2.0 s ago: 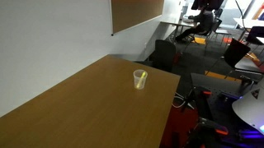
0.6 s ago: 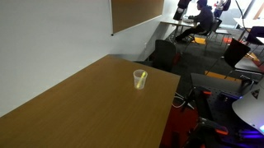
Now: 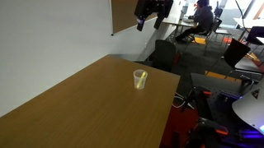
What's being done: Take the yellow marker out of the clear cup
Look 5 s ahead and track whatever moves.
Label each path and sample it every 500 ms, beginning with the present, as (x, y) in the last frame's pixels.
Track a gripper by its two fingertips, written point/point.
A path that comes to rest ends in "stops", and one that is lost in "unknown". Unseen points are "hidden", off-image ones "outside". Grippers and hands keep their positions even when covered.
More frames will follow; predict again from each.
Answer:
gripper: (154, 28)/(139, 30) (142, 41)/(123, 42) (145, 40)/(127, 40) (153, 44)/(135, 41) (153, 50)/(138, 45) (152, 54)/(139, 49) (152, 55)/(140, 49) (150, 61)/(142, 53) (144, 67)/(136, 60) (143, 70)/(138, 65) (144, 70)/(139, 65)

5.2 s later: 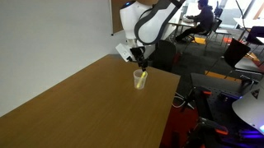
yellow marker: (141, 80) (141, 80) (141, 80) (141, 80) (141, 80) (141, 80) (141, 80) (142, 80) (142, 79) (143, 76) (144, 69)
gripper: (144, 71)/(140, 67) (144, 74)/(141, 70) (143, 74)/(140, 70) (143, 72)/(140, 69) (143, 74)/(140, 71) (144, 76)/(141, 73) (144, 77)/(142, 74) (145, 77)/(142, 74) (145, 76)/(144, 75) (145, 74)/(144, 73) (147, 65)/(145, 64)

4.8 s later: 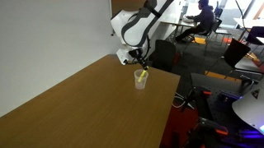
yellow marker: (143, 74) (145, 62) (135, 55) (121, 59) (113, 66) (111, 74) (114, 82) (117, 88) (113, 93) (112, 95) (112, 95)
gripper: (146, 70)/(145, 68) (148, 57)/(147, 56) (140, 50)/(138, 49) (125, 53)/(123, 51) (118, 60)/(115, 59) (112, 67)/(108, 66) (112, 75)/(109, 76) (113, 81)/(110, 82) (114, 82)/(107, 87) (116, 77)/(101, 84) (126, 73)/(108, 77)

